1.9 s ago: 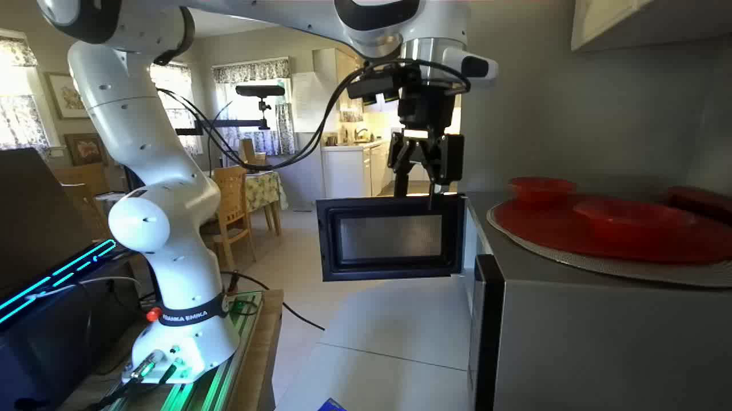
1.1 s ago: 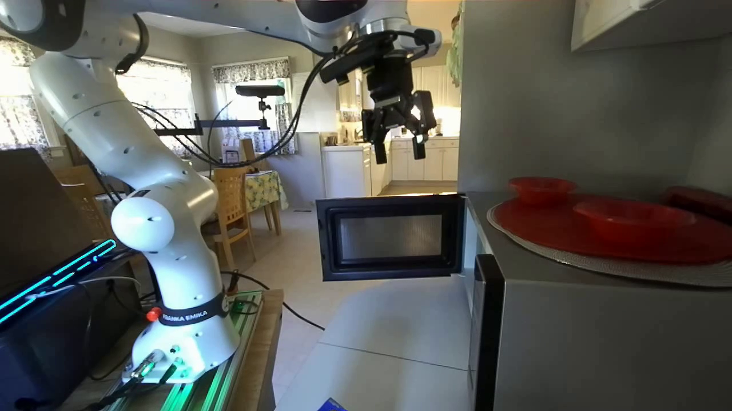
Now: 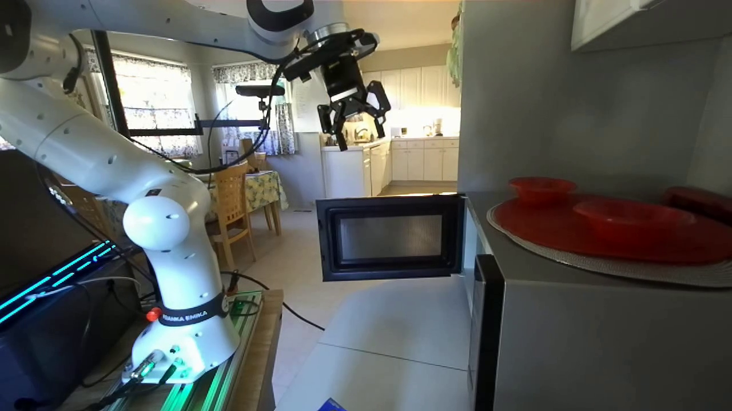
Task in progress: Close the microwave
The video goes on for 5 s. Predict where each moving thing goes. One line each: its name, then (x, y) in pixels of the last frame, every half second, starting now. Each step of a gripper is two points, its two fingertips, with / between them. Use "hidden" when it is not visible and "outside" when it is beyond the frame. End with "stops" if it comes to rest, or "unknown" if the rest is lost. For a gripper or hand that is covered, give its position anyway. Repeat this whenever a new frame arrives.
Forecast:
black microwave door: (391, 237) (391, 237) (391, 237) (391, 237) (391, 237) (391, 237) (391, 237) (393, 246) (416, 259) (445, 272) (451, 277)
gripper: (383, 137)/(348, 149) (375, 126)/(347, 139) (368, 140)/(358, 144) (361, 159)/(360, 159) (360, 177)/(360, 177) (367, 189)/(367, 189) (370, 197)/(369, 197) (379, 206)/(379, 206) (372, 207)/(372, 207) (377, 213)/(377, 213) (392, 243)/(391, 243)

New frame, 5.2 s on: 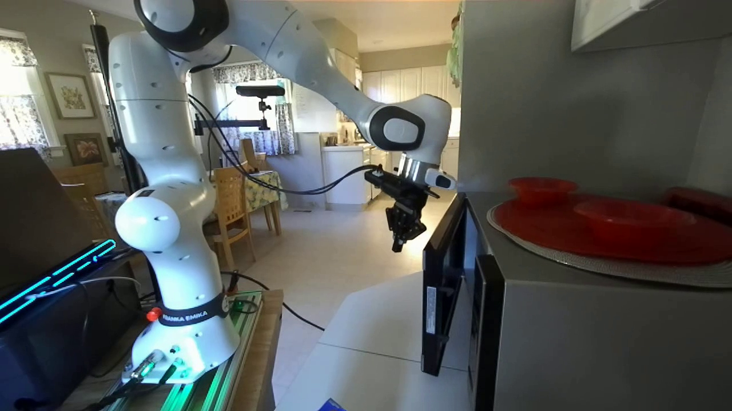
black microwave door: (445, 276) (450, 277) (461, 279) stops
gripper: (397, 251)/(397, 251) (408, 255)/(407, 255) (408, 256)/(408, 255) (422, 265)/(422, 265) (445, 270)/(445, 270) (449, 274)/(449, 274) (450, 273)/(450, 273) (443, 269)/(443, 269) (415, 255)/(415, 255) (402, 233)/(402, 231) (388, 213)/(390, 201)

